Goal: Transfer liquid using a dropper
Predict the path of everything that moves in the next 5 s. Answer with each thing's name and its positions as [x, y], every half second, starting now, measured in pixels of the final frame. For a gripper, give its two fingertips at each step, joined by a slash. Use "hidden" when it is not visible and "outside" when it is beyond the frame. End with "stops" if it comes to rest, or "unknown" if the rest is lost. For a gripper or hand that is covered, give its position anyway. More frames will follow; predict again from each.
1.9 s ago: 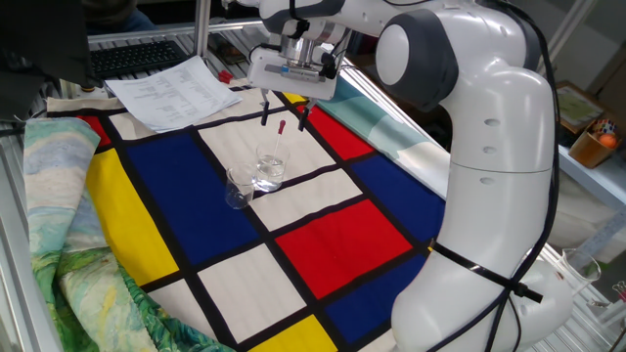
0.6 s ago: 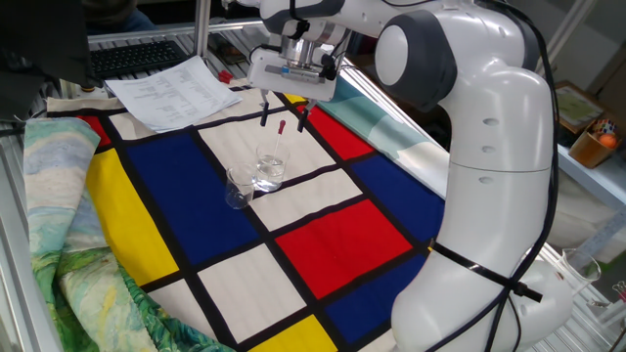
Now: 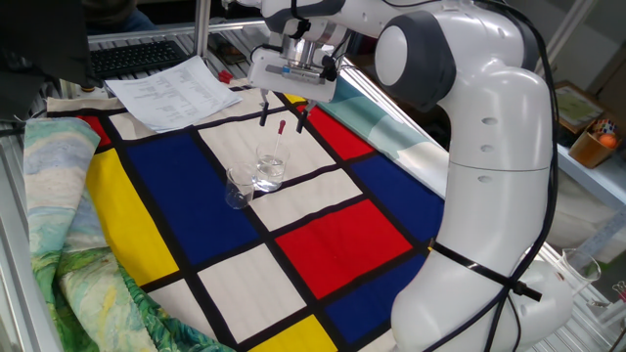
gripper: [296, 132]/[264, 127] [296, 133]/[264, 127] [296, 133]/[264, 126] [296, 133]/[264, 126] [296, 133]/[264, 126] [296, 133]/[264, 126] [282, 127]/[281, 127] stops

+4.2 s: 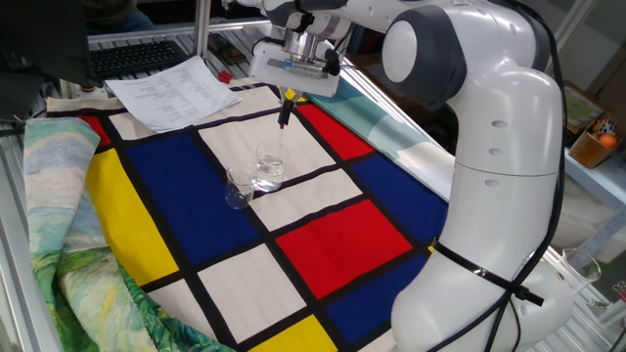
gripper: [283, 124]/[282, 124] [283, 124]/[282, 124] [283, 124]/[282, 124] [283, 124]/[282, 124] [283, 124]/[282, 124] [283, 124]/[282, 124] [299, 127]/[266, 122] [297, 130]/[264, 126] [297, 131]/[263, 127] [295, 135]/[262, 130] [293, 138]/[260, 133]

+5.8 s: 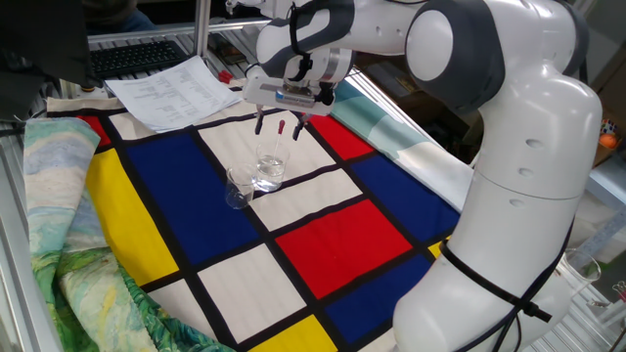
glass dropper with red bulb: [276, 153] [276, 153] [276, 153] [276, 153] [275, 153] [275, 151] [276, 149] [277, 144] [278, 134] [276, 125] [272, 114]
gripper: [292, 139]/[259, 134] [292, 138]/[259, 134] [292, 138]/[259, 134] [292, 138]/[259, 134] [292, 138]/[259, 134] [292, 138]/[259, 134] [278, 131]/[277, 131] [281, 125]/[279, 125] [281, 118]/[280, 117] [280, 106]/[279, 105] [276, 94]/[275, 94]

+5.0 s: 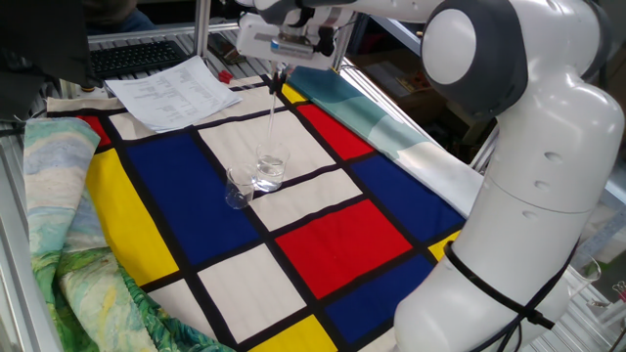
glass dropper with red bulb: [272, 114] [264, 112] [259, 116] [256, 122] [251, 130] [247, 143] [246, 152] [245, 161] [243, 167] stops
gripper: [276, 94]/[275, 94] [269, 90]/[268, 90] [264, 97]/[263, 96] [261, 104]/[259, 103] [257, 110]/[256, 109] [253, 126]/[251, 125] [252, 135]/[250, 135] [251, 141]/[249, 140] [249, 147]/[248, 147] stops

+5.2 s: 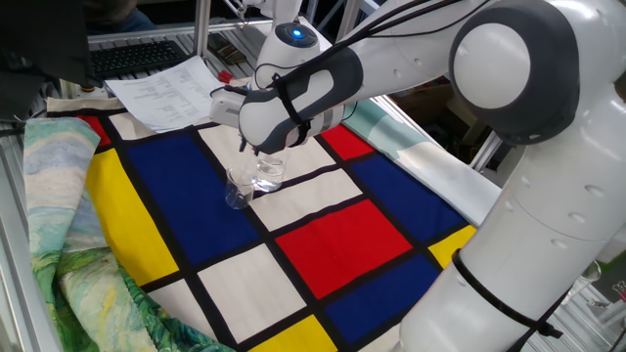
gripper: [249, 151]/[248, 150] [249, 151]/[248, 150] [266, 156]/[230, 147] [270, 156]/[234, 147] [274, 155]/[238, 146] [276, 156]/[240, 146] [275, 153]/[240, 143] stops

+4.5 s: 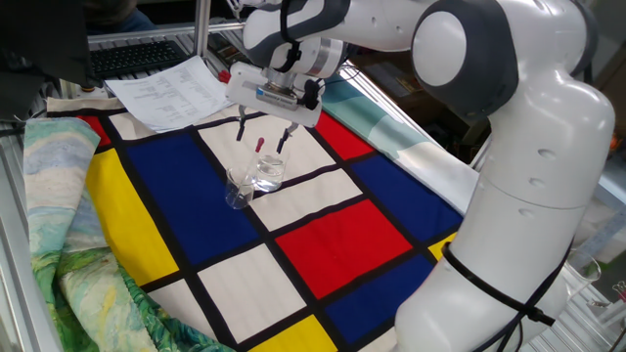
glass dropper with red bulb: [248, 170] [248, 170] [248, 169] [247, 169] [247, 169] [247, 168] [249, 164] [256, 152] stops
gripper: [276, 152]/[241, 142] [276, 151]/[241, 140] [275, 152]/[241, 141] [274, 150]/[239, 140] [274, 150]/[239, 140] [274, 150]/[239, 140] [258, 144]/[257, 144] [263, 130]/[263, 130] [265, 123]/[264, 123] stops

